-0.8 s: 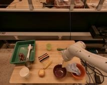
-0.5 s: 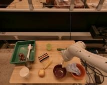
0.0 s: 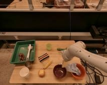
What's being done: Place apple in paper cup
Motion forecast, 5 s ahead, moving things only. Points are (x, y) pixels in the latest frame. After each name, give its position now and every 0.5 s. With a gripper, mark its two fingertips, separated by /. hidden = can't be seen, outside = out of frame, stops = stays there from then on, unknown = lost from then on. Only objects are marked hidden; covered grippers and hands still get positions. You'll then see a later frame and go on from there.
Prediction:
yellow-red apple: (42, 73) (42, 73) (42, 73) (42, 73) (42, 73) (42, 73) (42, 73) (42, 74) (42, 75) (40, 74) (35, 70)
robot's right gripper: (62, 66)/(59, 53) (62, 66)/(59, 53) (62, 66)/(59, 53) (60, 67)/(56, 55) (49, 72)/(45, 60) (46, 77)/(40, 66) (46, 78)/(41, 67) (44, 79)/(40, 71) (42, 78)/(40, 72) (42, 76)/(39, 70) (37, 73)/(34, 67)

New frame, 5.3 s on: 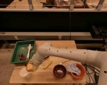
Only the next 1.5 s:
yellow-red apple: (30, 67) (25, 69) (24, 72) (23, 73)
robot's right gripper: (31, 70)/(27, 64) (27, 74)/(22, 66) (27, 77)/(19, 66) (26, 76)/(19, 65)

